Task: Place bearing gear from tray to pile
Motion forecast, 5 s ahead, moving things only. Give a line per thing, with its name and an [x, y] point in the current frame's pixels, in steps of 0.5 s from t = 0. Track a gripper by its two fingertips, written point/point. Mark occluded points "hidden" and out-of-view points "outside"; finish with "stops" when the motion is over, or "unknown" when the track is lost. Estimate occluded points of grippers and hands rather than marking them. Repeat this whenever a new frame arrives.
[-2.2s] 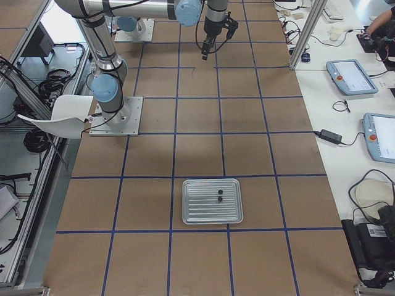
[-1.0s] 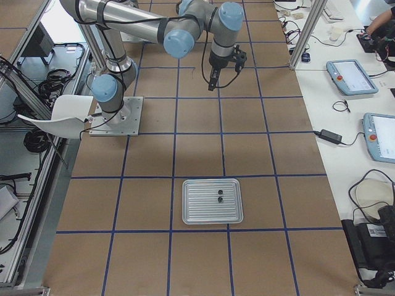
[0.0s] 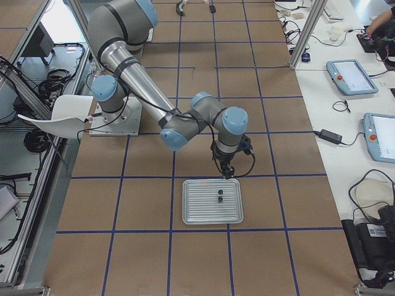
small black bearing gear: [220, 192] [220, 192] [220, 192] hidden hidden hidden hidden hidden hidden hidden [202, 63]
robot's right gripper: [215, 161]/[223, 178] [214, 179]/[227, 194] [215, 183]/[229, 195] [214, 185]/[227, 196] [217, 190]/[221, 194] [216, 185]/[220, 188] [228, 133]/[230, 137] [226, 83]/[227, 86] [210, 63]/[210, 65] [201, 61]/[201, 63] [208, 57]/[208, 66]

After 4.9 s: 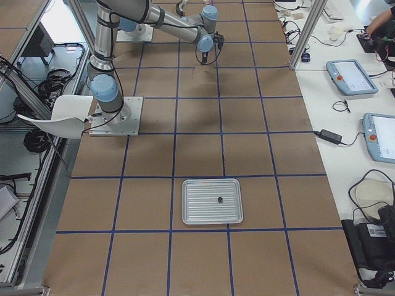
robot's left gripper: outside [207, 1]/[206, 8] [206, 30]/[205, 38] [205, 45]/[205, 54] [203, 54]/[204, 64] [202, 60]/[203, 69] [203, 64]/[203, 67] [208, 54]/[208, 57] [214, 23]/[213, 26] [209, 8]/[209, 10] [205, 6]/[204, 8]
robot's right gripper: [206, 57]/[206, 65] [227, 69]/[226, 82] [236, 104]/[231, 119] [225, 141]/[222, 159] [220, 170]/[222, 189] [219, 181]/[219, 199] [224, 190]/[224, 208] [225, 193]/[224, 209] [222, 193]/[221, 207] [221, 196]/[220, 204] [221, 197]/[220, 202]

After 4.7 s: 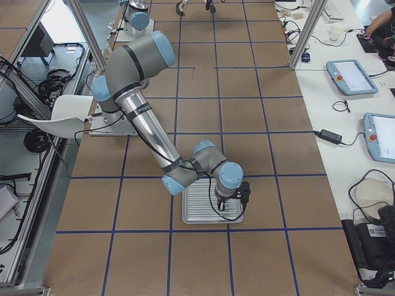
robot's left gripper: [208, 7]/[207, 9] [204, 7]/[204, 9] [208, 2]/[207, 6] outside/[213, 0] [216, 1]/[218, 4] [216, 4]/[221, 7] [215, 7]/[220, 11] [212, 18]/[216, 25] [210, 39]/[212, 48] [210, 50]/[211, 59] [209, 54]/[210, 63]
robot's right gripper: [220, 198]/[220, 203] [222, 193]/[222, 198] [235, 146]/[234, 151] [240, 93]/[238, 96] [224, 65]/[222, 67] [210, 59]/[208, 61] [211, 57]/[207, 61] [230, 62]/[223, 73] [229, 63]/[224, 75] [223, 59]/[218, 71] [221, 58]/[216, 70]

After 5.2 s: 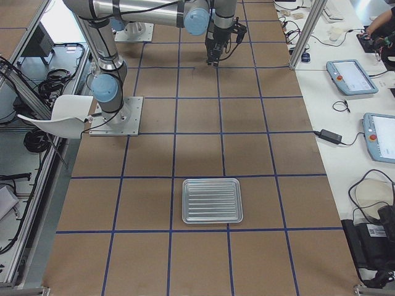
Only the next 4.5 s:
robot's left gripper: [209, 55]/[209, 63] [207, 56]/[208, 64] [208, 58]/[209, 62] [215, 45]/[215, 49] [218, 18]/[217, 21] [212, 11]/[211, 14] [207, 13]/[206, 15] [210, 5]/[208, 11] outside/[217, 1] outside
robot's right gripper: [220, 54]/[216, 66] [218, 50]/[215, 62] [218, 47]/[215, 60] [215, 46]/[213, 59] stops

